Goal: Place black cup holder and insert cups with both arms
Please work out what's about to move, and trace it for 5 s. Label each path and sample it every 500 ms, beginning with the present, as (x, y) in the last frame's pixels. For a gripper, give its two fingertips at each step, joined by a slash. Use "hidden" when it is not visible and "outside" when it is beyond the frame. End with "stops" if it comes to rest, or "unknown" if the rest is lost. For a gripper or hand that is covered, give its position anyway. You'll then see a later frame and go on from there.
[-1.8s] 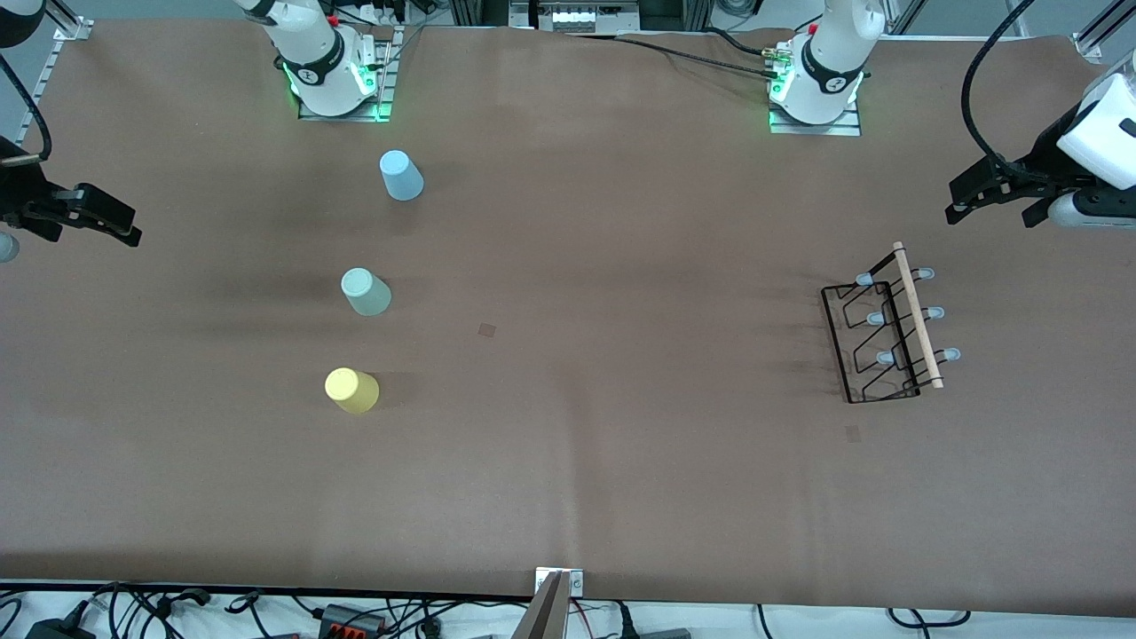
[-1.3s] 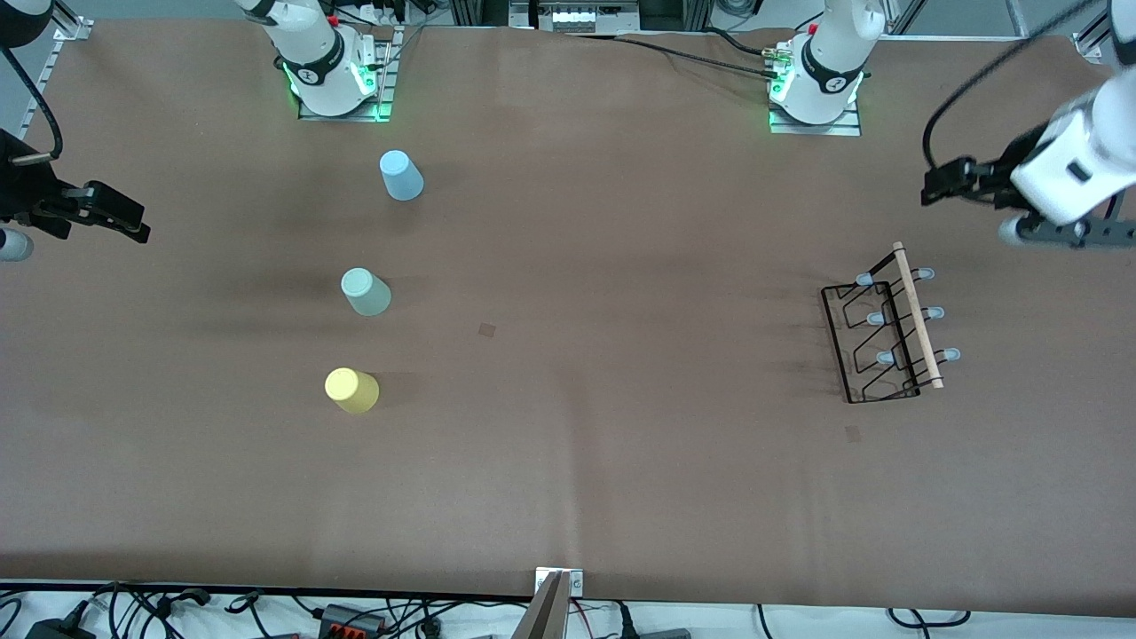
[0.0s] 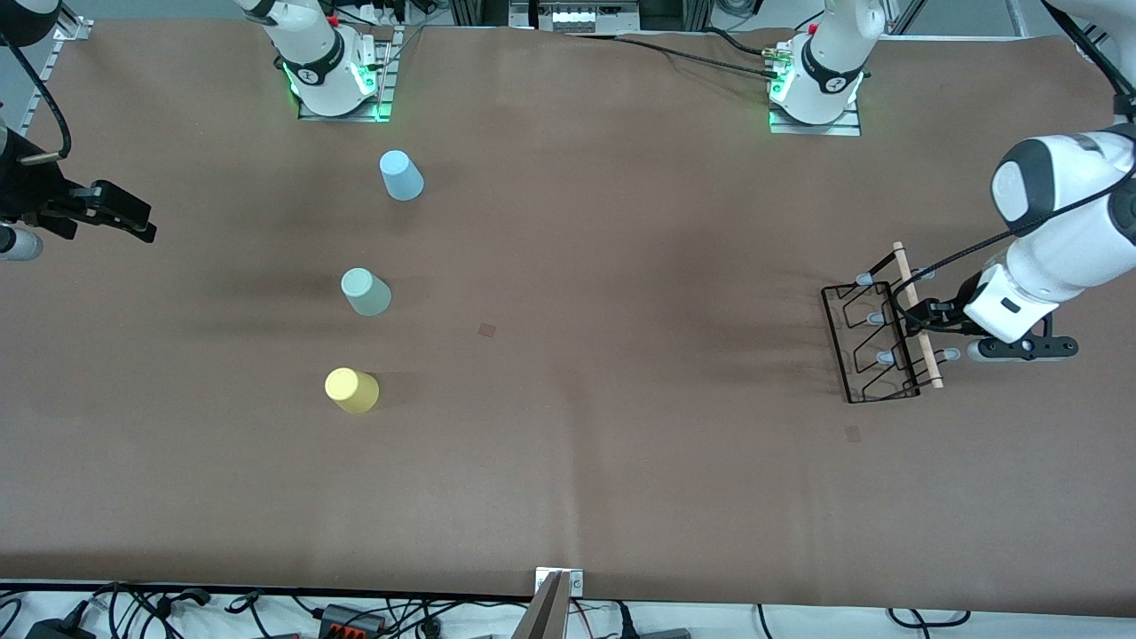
black wire cup holder with wooden handle: (886, 328) (886, 328) (885, 331) (794, 320) (703, 309) (625, 300) (597, 303) (586, 308) stops
robot's left gripper: (909, 332)/(962, 331) (908, 331)/(926, 331) (913, 333)/(922, 333) (856, 317)/(866, 318) (704, 304)/(715, 305) (621, 297)/(631, 297) (586, 300)/(595, 300) (570, 302)/(599, 303) (624, 282)/(683, 285) (787, 276)/(854, 286) (891, 251)/(963, 268)
robot's right gripper: (77, 233)/(150, 236) (78, 232)/(150, 235) (78, 232)/(150, 235) (78, 231)/(150, 234) (97, 235)/(168, 237) (148, 228)/(216, 225) (159, 229)/(224, 227) (164, 225)/(229, 222) (192, 250)/(252, 256) (289, 281)/(336, 293) (325, 275)/(369, 286)

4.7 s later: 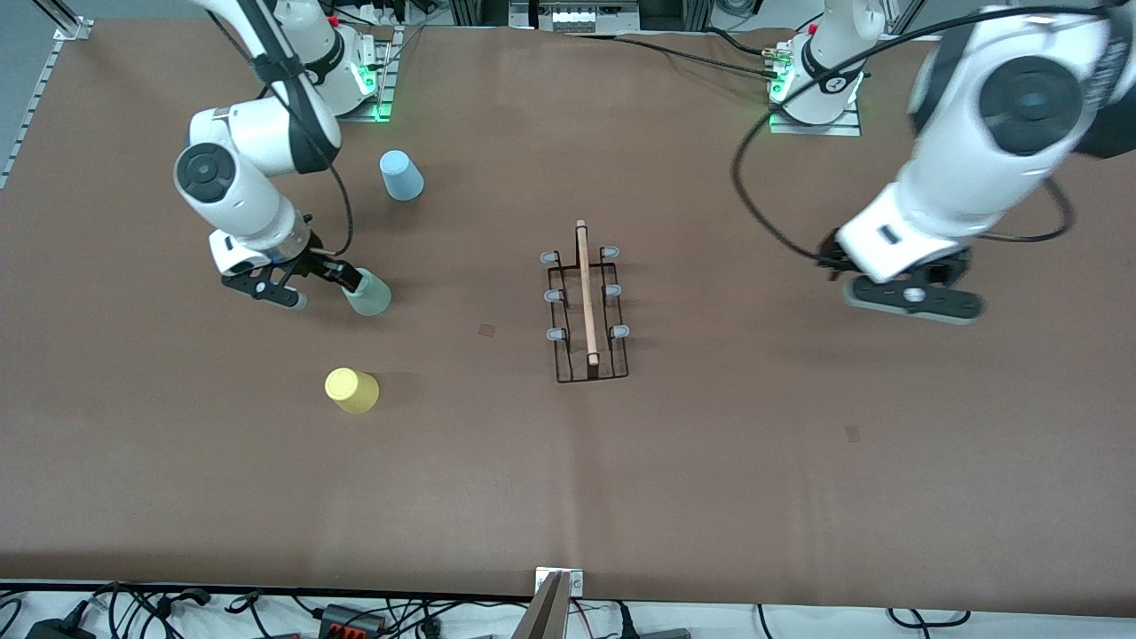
pale green cup: (366, 291) (366, 291) (367, 293) (383, 281) (404, 267) (450, 244) (523, 233) (550, 237) (551, 246) (553, 259) (554, 266)
robot's left gripper: (833, 274)/(904, 286) (916, 239)/(982, 256) (951, 241)/(1022, 254) (960, 213)/(1034, 225) (962, 217)/(1036, 227) (943, 215)/(1018, 227) stops
robot's right gripper: (307, 274)/(351, 288) (327, 279)/(372, 286) (333, 284)/(378, 288) (340, 285)/(375, 289) (340, 281)/(371, 285) (432, 219)/(462, 235) (522, 214)/(545, 234) (534, 217)/(556, 237) (531, 221)/(554, 241) (506, 240)/(538, 271) (365, 298)/(412, 315)

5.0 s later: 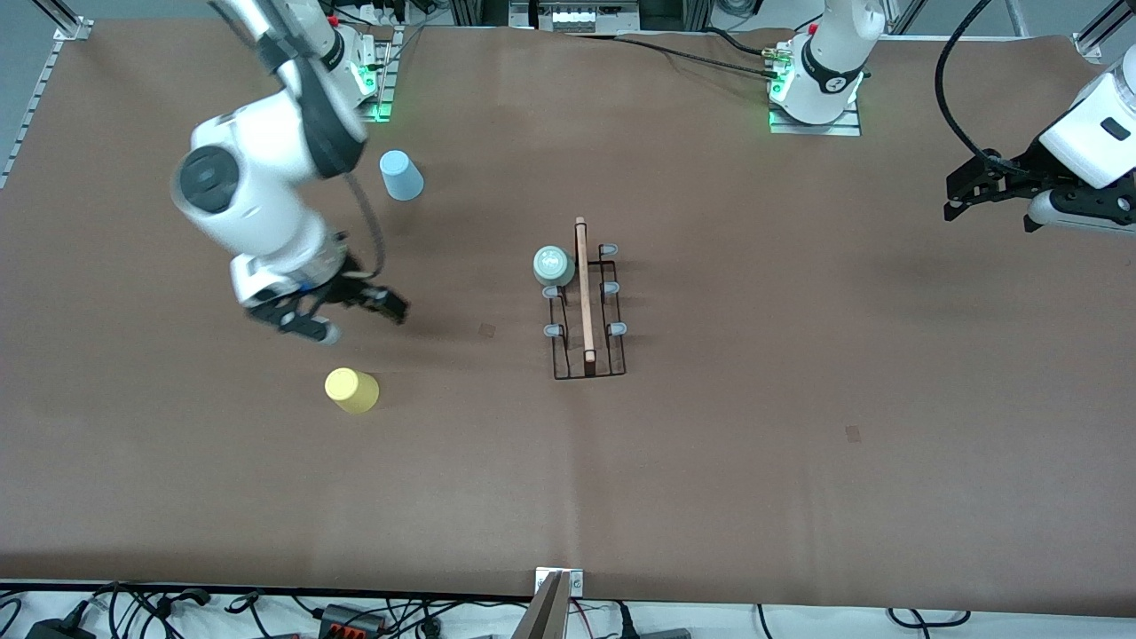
yellow cup: (351, 389) (351, 389) (351, 389) (351, 389) (352, 388) (354, 386) (393, 359) (489, 320) (541, 319) (551, 326) (555, 331)
robot's right gripper: (355, 303)/(402, 318) (316, 339)/(363, 345) (309, 366)/(357, 367) (318, 374)/(365, 374) (314, 386)/(362, 384) (325, 392)/(358, 391) (354, 355)/(390, 360) (489, 292)/(518, 309) (525, 306)/(553, 324) (528, 312)/(563, 334) (403, 297)/(451, 324)

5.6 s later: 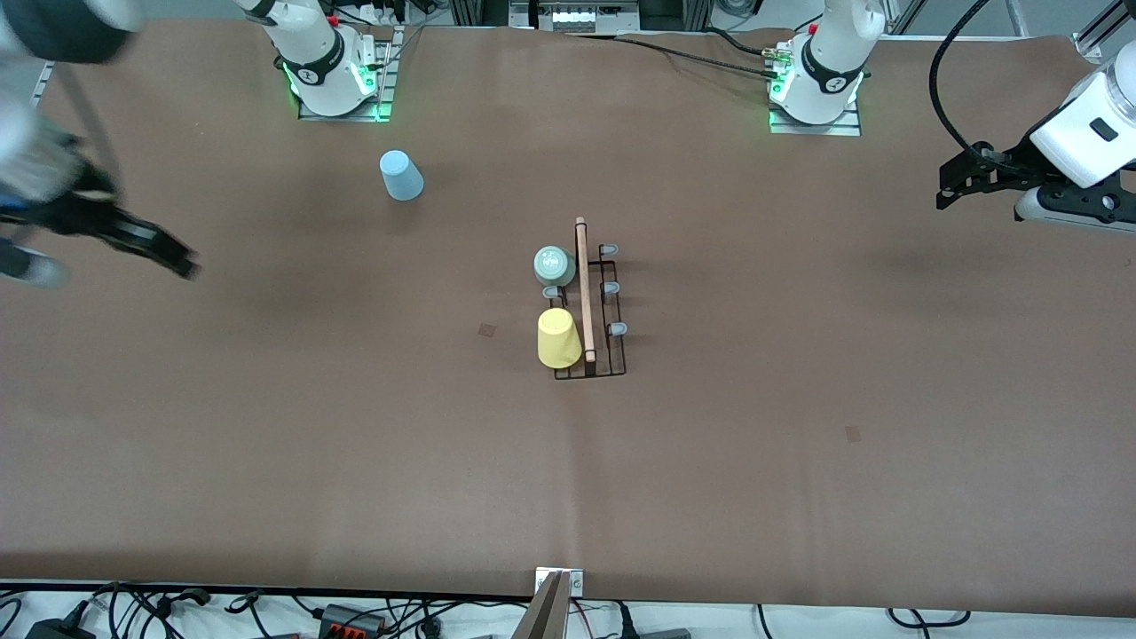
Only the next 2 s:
robot's right gripper: (123, 246)/(182, 271) outside/(71, 212) (42, 210)/(113, 217) (17, 231)/(92, 239) (15, 232)/(91, 239)

